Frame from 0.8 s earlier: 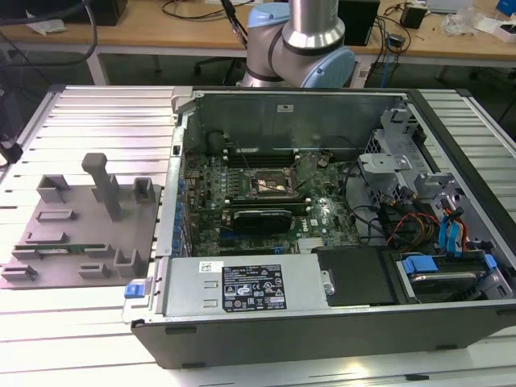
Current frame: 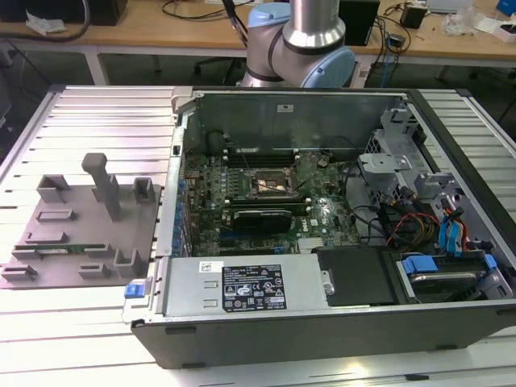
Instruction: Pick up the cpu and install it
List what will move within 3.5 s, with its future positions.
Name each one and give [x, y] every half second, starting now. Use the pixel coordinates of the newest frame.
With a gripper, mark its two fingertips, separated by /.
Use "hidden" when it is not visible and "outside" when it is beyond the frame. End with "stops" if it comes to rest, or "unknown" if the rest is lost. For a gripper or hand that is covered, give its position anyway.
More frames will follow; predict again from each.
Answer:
gripper: [3, 144]/outside outside outside outside outside outside [0, 113]/outside [9, 113]/outside

